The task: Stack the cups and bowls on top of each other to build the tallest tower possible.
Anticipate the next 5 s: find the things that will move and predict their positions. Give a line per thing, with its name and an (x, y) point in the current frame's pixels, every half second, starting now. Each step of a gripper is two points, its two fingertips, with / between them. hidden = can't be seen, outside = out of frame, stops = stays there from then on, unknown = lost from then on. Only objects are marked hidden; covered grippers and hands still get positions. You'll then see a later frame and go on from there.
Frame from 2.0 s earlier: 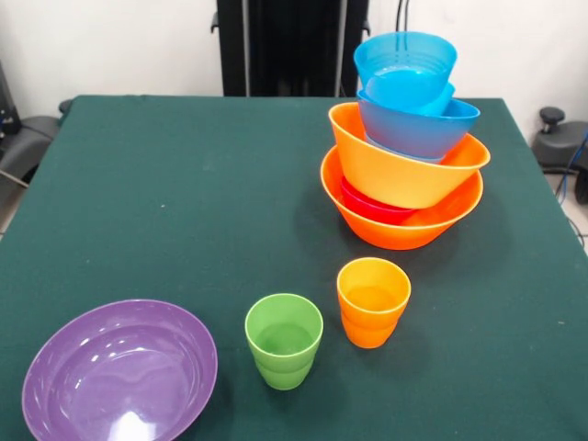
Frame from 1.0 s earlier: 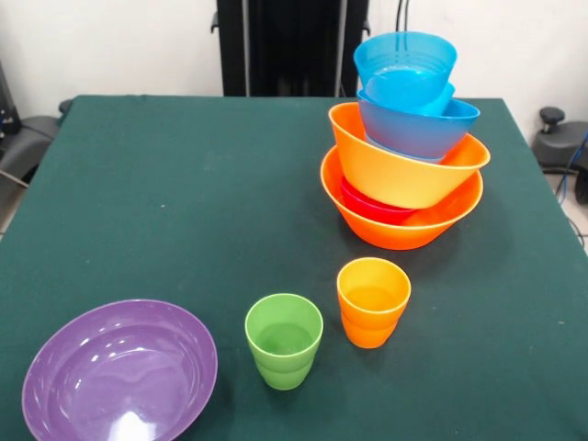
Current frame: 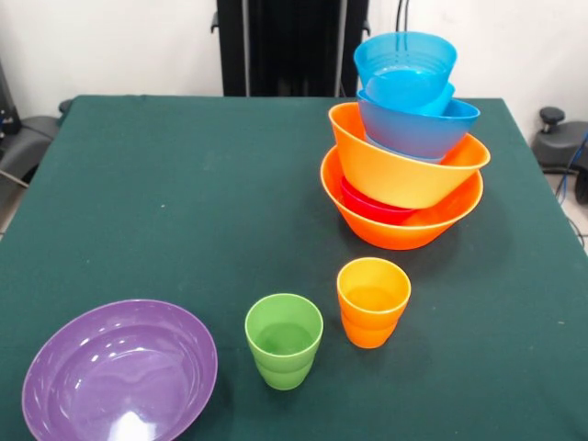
purple bowl: (119, 379) (119, 379) (119, 379) (119, 379) (119, 379) (119, 379) (119, 379) (118, 375) (115, 372) (128, 372) (133, 374)
robot gripper: outside (69, 71)/(87, 69) (58, 138)/(76, 134) (72, 234)/(87, 228) (109, 271)/(123, 261) (106, 289)/(142, 260) (106, 295)/(142, 261) (115, 307)/(138, 271) (122, 319)/(135, 281) (118, 330)/(129, 291) (117, 338)/(130, 300)

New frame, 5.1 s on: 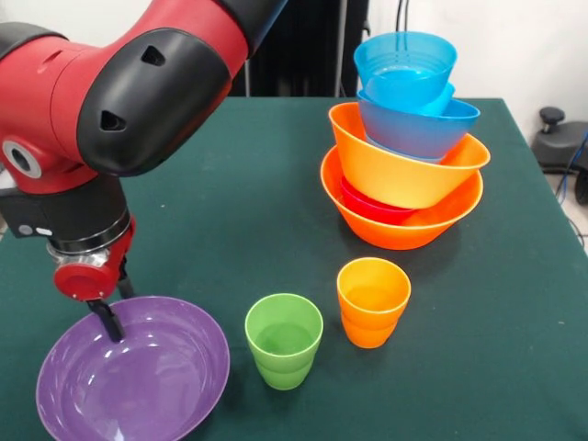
purple bowl: (133, 374) (133, 374) (134, 379) (129, 389) (124, 392) (79, 309) (58, 135) (145, 22) hidden hidden hidden
robot gripper: (118, 340)/(130, 301) (143, 358)/(149, 313) (155, 362)/(156, 322) (146, 355)/(149, 341) (135, 352)/(139, 339) (103, 260)/(110, 250) (103, 118)/(111, 110) outside outside outside outside

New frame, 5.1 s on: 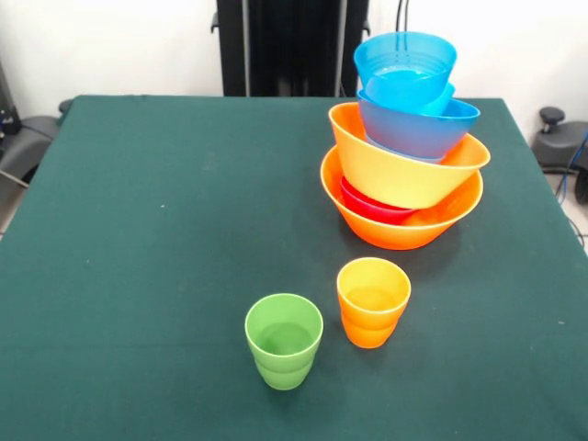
purple bowl: hidden (340, 0) (346, 3) (355, 19) (340, 51) (288, 69) (281, 58) (314, 41) (331, 30) (334, 23) (340, 21)
robot gripper: outside outside outside outside (376, 52)/(387, 55) (338, 57)/(349, 62) (328, 55)/(340, 59) (360, 43)/(372, 46) (378, 30)/(390, 33) (382, 23)/(394, 26) (387, 21)/(399, 24)

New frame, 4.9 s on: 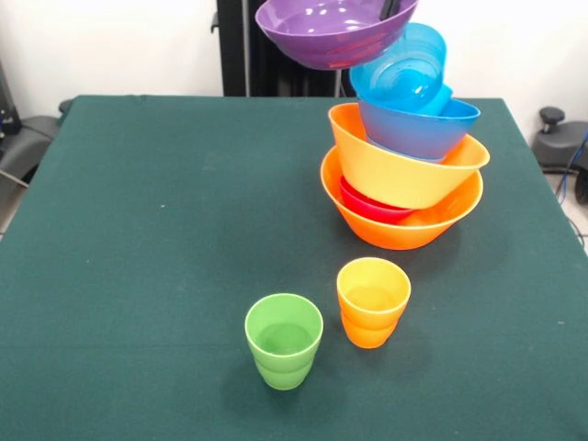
purple bowl: (336, 20) (353, 25) (382, 36) (405, 44) (405, 45) (393, 38) (400, 35) (411, 35) (416, 33) (415, 36) (406, 50)
translucent blue bowl: (398, 67) (397, 67) (407, 69) (422, 72) (424, 73) (419, 71) stops
robot gripper: (384, 20)/(396, 23) (398, 27)/(410, 29) (422, 38)/(434, 40) (439, 45)/(451, 47) (439, 46)/(451, 49) (430, 41)/(442, 44) (437, 37)/(449, 40) (450, 36)/(461, 39) (455, 34)/(467, 37) (453, 38)/(465, 41) (444, 50)/(456, 53)

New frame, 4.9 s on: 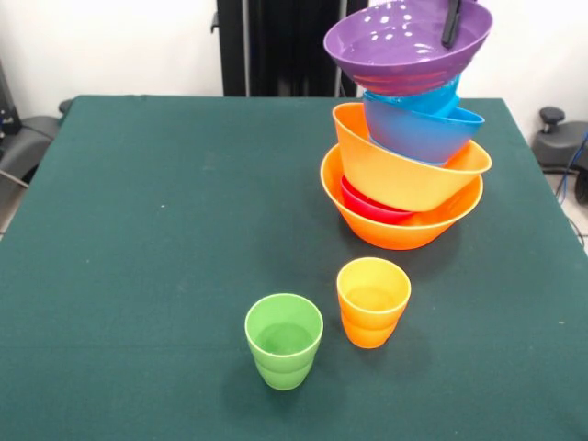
purple bowl: (408, 46) (401, 64) (395, 67) (394, 68) (395, 71) (394, 79) (395, 82) stops
translucent blue bowl: (416, 71) (413, 73) (417, 75) (417, 75) (427, 75) (431, 76) (431, 76) (431, 76) (428, 77) (423, 79) (422, 79)
robot gripper: (447, 46)/(458, 49) (433, 65)/(445, 68) (431, 67)/(443, 70) (429, 67)/(441, 70) (422, 63)/(452, 65) (426, 53)/(458, 55) (431, 44)/(462, 46) (432, 43)/(463, 46) (432, 40)/(462, 47) (432, 29)/(467, 39) (444, 18)/(481, 28)

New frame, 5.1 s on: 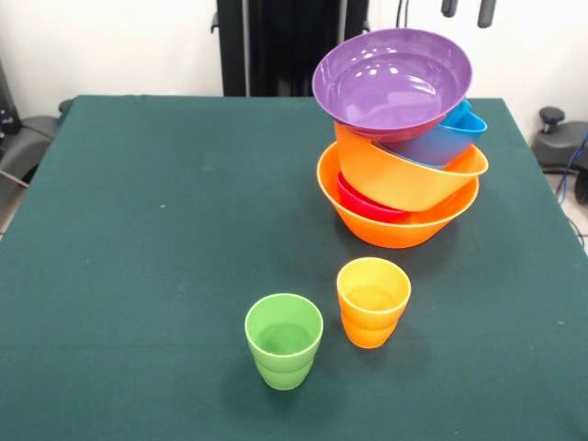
robot gripper: (447, 16)/(484, 27) (445, 17)/(485, 27) (393, 38)/(449, 45) (359, 93)/(421, 100) (375, 163)/(441, 165) (378, 231)/(448, 229) (372, 288)/(446, 283) (369, 316)/(435, 311) (373, 312)/(435, 307) (380, 289)/(439, 284) (382, 267)/(441, 262)

